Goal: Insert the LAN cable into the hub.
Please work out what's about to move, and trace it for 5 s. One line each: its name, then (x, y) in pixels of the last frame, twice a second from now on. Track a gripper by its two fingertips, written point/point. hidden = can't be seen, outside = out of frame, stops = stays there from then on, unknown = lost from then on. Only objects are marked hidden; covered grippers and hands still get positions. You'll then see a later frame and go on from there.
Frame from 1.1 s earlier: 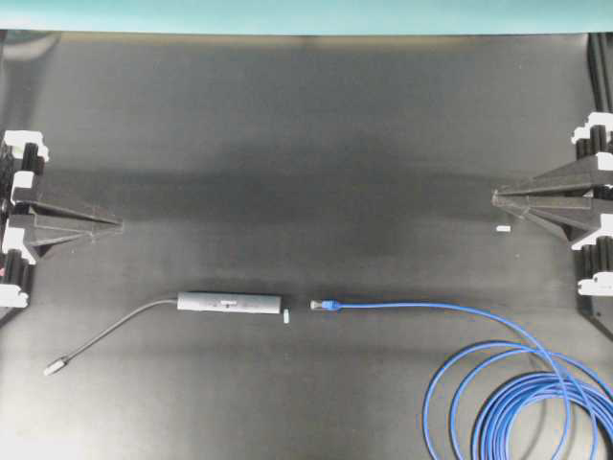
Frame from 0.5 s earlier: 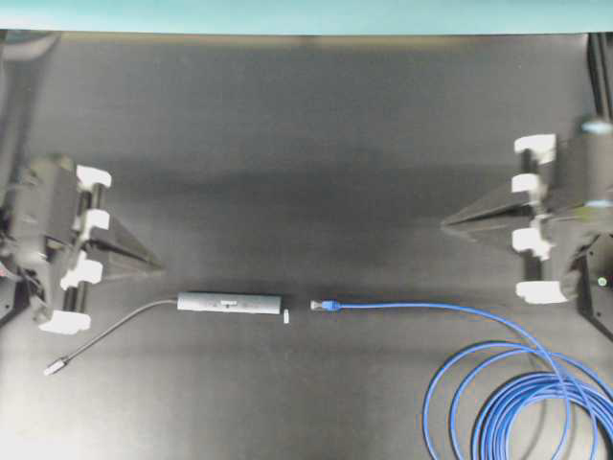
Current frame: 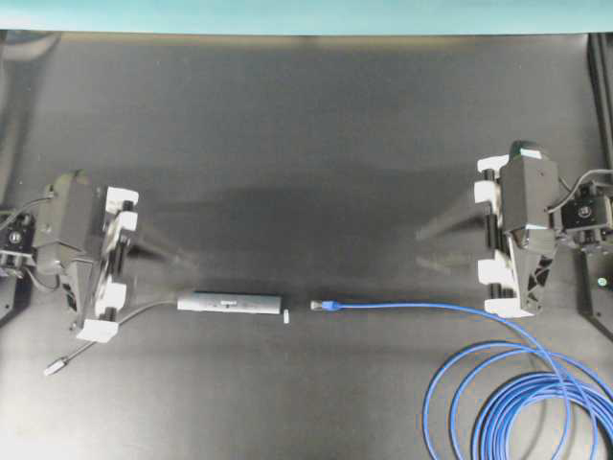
silver USB hub: (228, 303) (228, 303) (228, 303) (227, 301) (224, 294) (215, 275) (201, 273) (202, 276) (202, 278) (209, 278) (226, 272)
robot's left gripper: (206, 258)/(202, 286) (217, 259)/(212, 308) (239, 271)/(235, 317) (247, 283)/(245, 324) (252, 285)/(250, 306) (241, 256)/(241, 279) (234, 259)/(233, 283) (234, 262)/(233, 286) (234, 266)/(233, 290) (241, 265)/(239, 290) (260, 254)/(259, 279)
robot's right gripper: (417, 258)/(416, 227) (414, 276)/(412, 206) (414, 274)/(413, 204) (414, 272)/(414, 204) (418, 276)/(418, 209) (389, 292)/(388, 229) (347, 337)/(343, 279) (340, 331)/(337, 286) (336, 322)/(335, 306) (334, 302)/(334, 285) (320, 284)/(320, 267)

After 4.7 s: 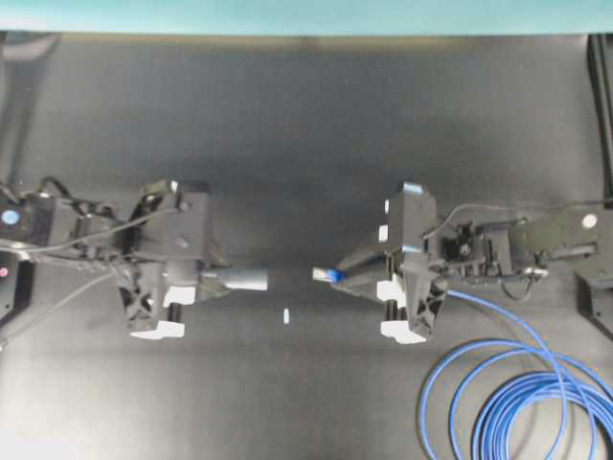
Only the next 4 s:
silver USB hub: (215, 278) (234, 267) (242, 270) (247, 273) (250, 275) (251, 278) (248, 278) (245, 279) (242, 280)
robot's left gripper: (250, 265)/(247, 290) (266, 255)/(264, 280) (276, 257)/(275, 282) (281, 261)/(279, 286) (287, 262)/(285, 287) (292, 264)/(290, 288) (295, 267)/(293, 291) (307, 265)/(305, 290) (291, 268)/(289, 292)
robot's right gripper: (330, 284)/(331, 267) (317, 284)/(317, 267) (315, 287)/(316, 270) (315, 288)/(315, 270) (314, 289)/(314, 272) (307, 290)/(307, 273) (299, 291)/(298, 273) stops

